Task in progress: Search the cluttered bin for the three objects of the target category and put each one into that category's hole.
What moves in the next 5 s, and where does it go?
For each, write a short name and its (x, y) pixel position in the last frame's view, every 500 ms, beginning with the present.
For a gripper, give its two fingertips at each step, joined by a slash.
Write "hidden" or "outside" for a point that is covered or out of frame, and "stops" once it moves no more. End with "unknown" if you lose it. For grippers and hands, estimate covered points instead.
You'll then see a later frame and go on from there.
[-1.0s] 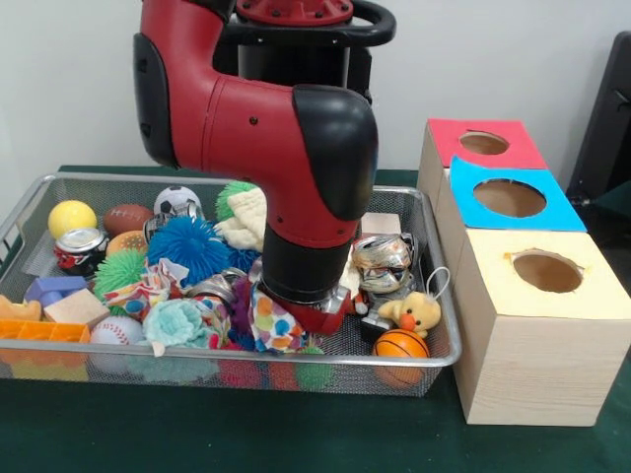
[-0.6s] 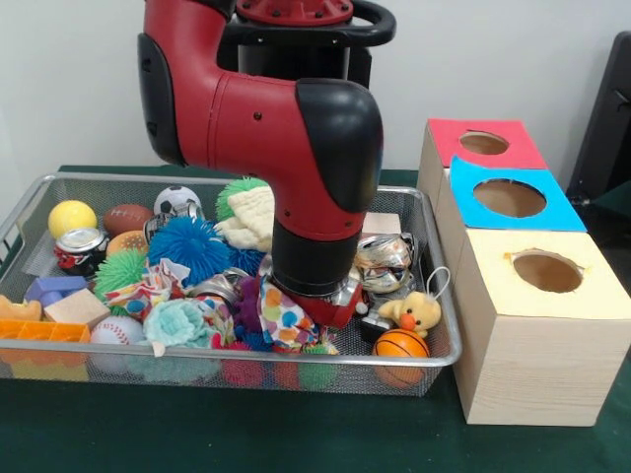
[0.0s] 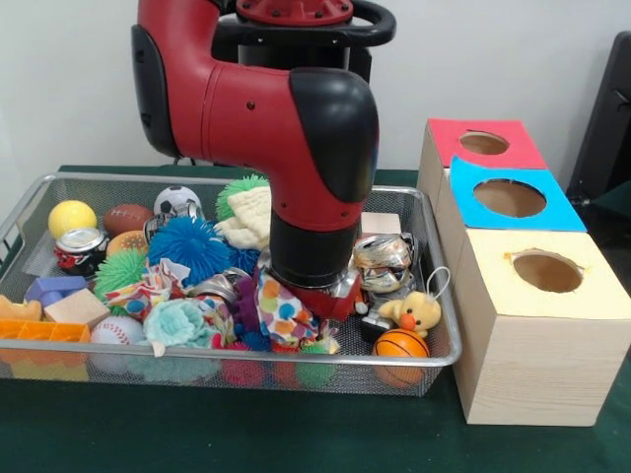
gripper: (297, 348)/(297, 348) (306, 319)/(306, 319) (300, 270)/(300, 270) (267, 263)/(267, 263) (259, 269)/(259, 269) (278, 252)/(278, 252) (300, 235)/(300, 235) (306, 226)/(306, 226) (308, 224)/(308, 224) (317, 220)/(317, 220) (335, 209)/(335, 209)

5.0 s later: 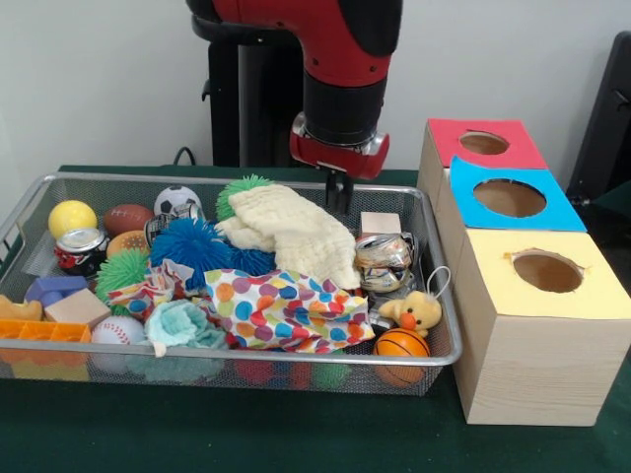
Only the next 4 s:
cream quilted cloth: (293, 235) (293, 235) (293, 235) (293, 237) (293, 237) (292, 238) (292, 239) (290, 241) (277, 241)
gripper: (334, 209)/(334, 209) (347, 210)/(347, 210) (339, 230)/(339, 230) (330, 249)/(330, 249) (329, 249)/(329, 249) (328, 250)/(328, 250) (327, 250)/(327, 250) (324, 251)/(324, 251) (288, 252)/(288, 252)

